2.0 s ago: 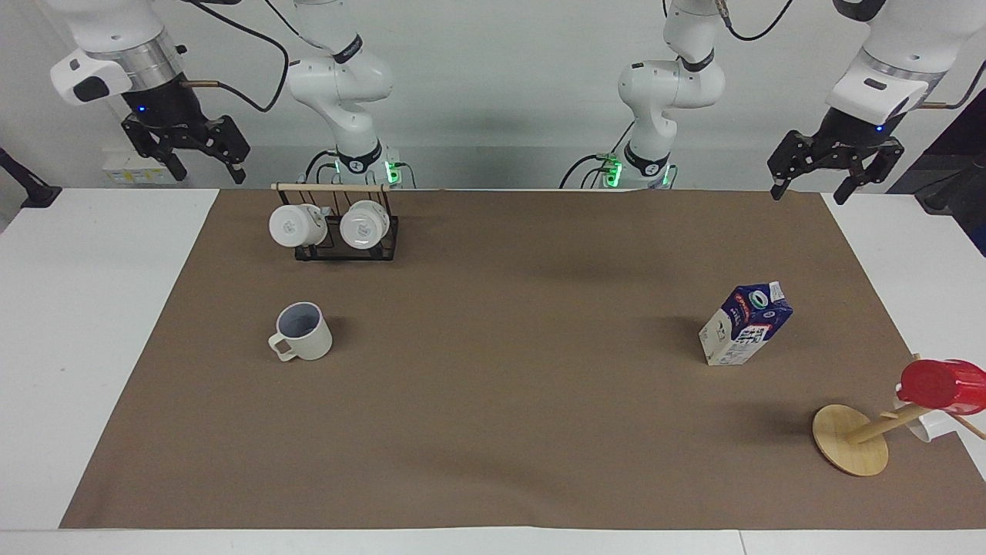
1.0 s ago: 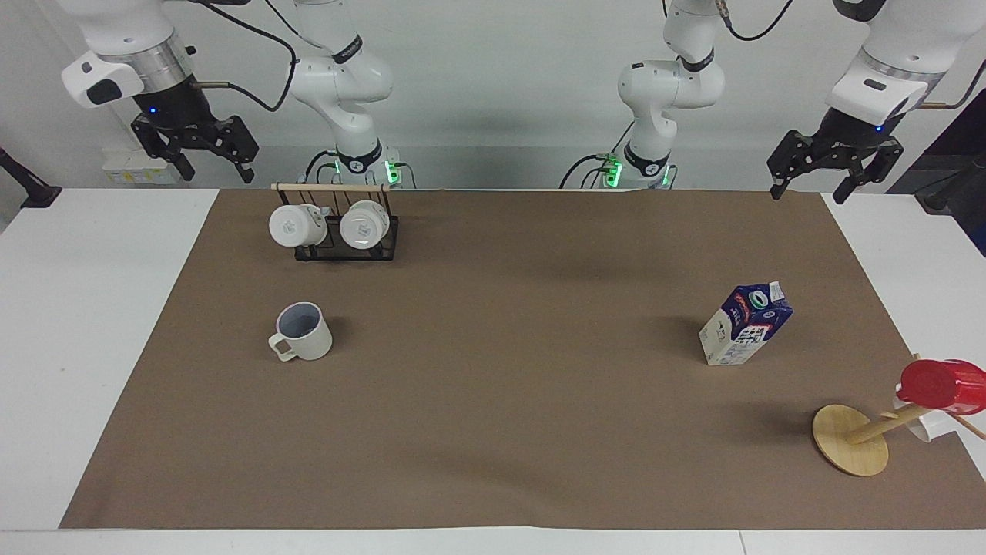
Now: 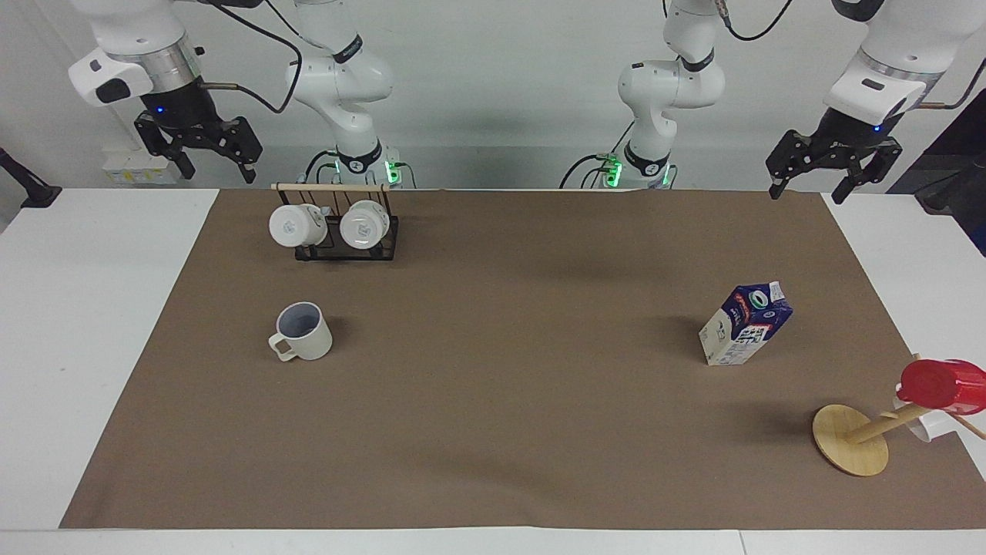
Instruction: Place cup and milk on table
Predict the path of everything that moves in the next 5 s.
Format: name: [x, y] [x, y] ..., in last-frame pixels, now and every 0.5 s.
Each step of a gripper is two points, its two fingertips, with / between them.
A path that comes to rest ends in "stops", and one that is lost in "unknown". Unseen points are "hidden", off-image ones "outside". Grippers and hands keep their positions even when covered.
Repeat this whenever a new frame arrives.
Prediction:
robot's right gripper: [192, 175]/[248, 179] [192, 175]/[248, 179] [192, 175]/[249, 179] [192, 175]/[249, 179] [193, 175]/[249, 179] [195, 176]/[252, 180] [199, 181]/[255, 184] [245, 246]/[298, 247] [289, 309]/[337, 309] [301, 324]/[346, 323] [309, 334]/[334, 334]

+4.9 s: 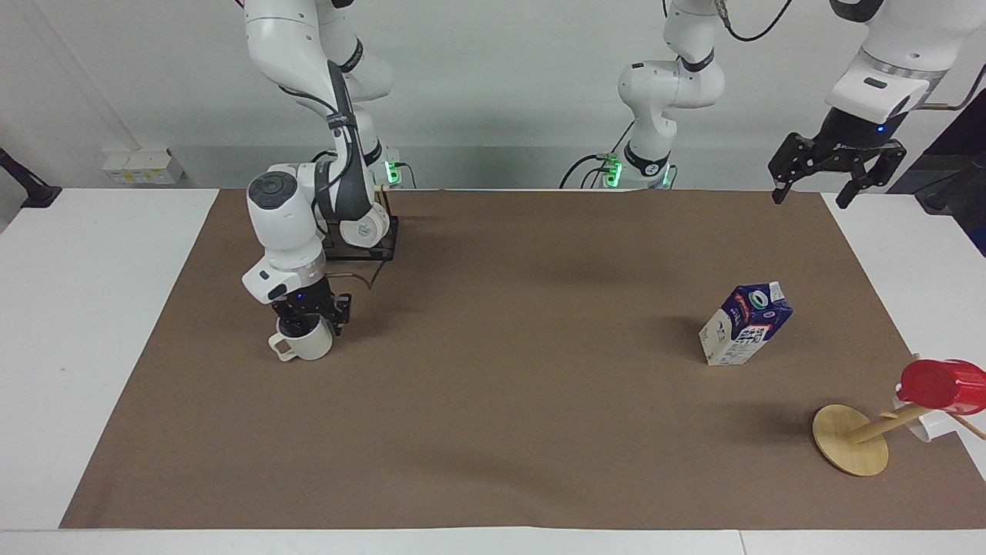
white mug with dark interior: [302, 331] [299, 335] [325, 312] [409, 302] [461, 307] [467, 314] stops
robot's left gripper: [780, 200]/[840, 204] [779, 201]/[839, 205] [778, 202]/[837, 206] [777, 202]/[837, 206] [777, 202]/[837, 206] [777, 202]/[836, 206] [777, 213]/[836, 217] [759, 276]/[813, 280] [741, 307]/[791, 310] [734, 313]/[781, 315] [749, 315]/[773, 316]
robot's right gripper: [307, 333]/[337, 333] [320, 337]/[322, 337] [348, 315]/[350, 315] [433, 305]/[435, 305] [482, 309]/[484, 309] [487, 318]/[489, 318] [486, 320]/[488, 320] [486, 321]/[488, 321] [485, 321]/[489, 322] [463, 309]/[499, 313] [396, 265]/[444, 272]

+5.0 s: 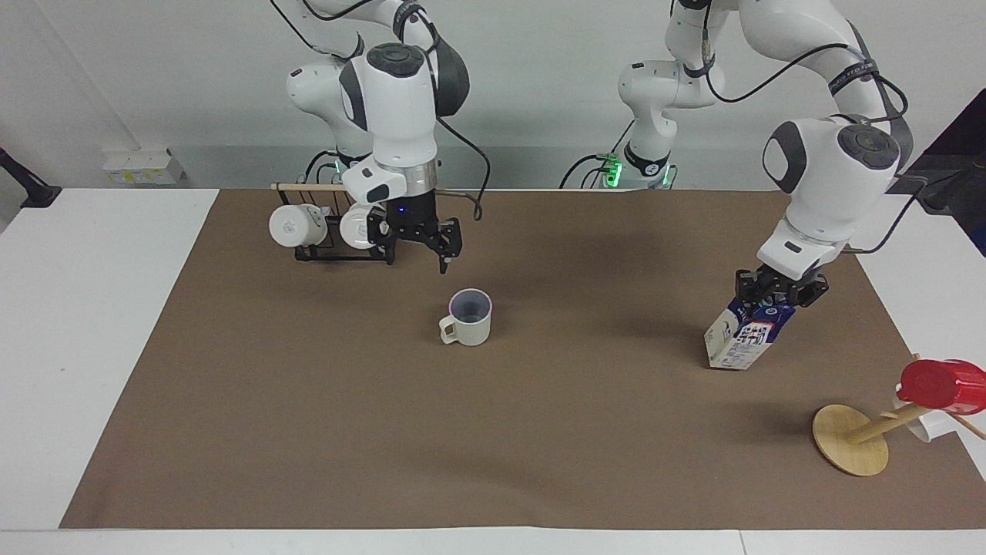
blue and white milk carton: [750, 327] [673, 319] [595, 316] [541, 316] [528, 317] [528, 314] [524, 313] stops
robot's left gripper: [749, 315]/[772, 316] [679, 308]/[701, 309] [583, 298]/[604, 298] [533, 302]/[553, 302] [521, 301]/[541, 301] [521, 302]/[540, 302] [509, 299]/[550, 299] [535, 259]/[586, 259] [654, 248]/[709, 247] [757, 215]/[813, 216] [780, 193]/[838, 196]
robot's right gripper: [394, 263]/[442, 271] [316, 221]/[368, 227] [250, 199]/[302, 203] [208, 196]/[261, 199] [177, 188]/[232, 192] [185, 183]/[240, 187] [201, 183]/[257, 188] [199, 179]/[256, 183] stops

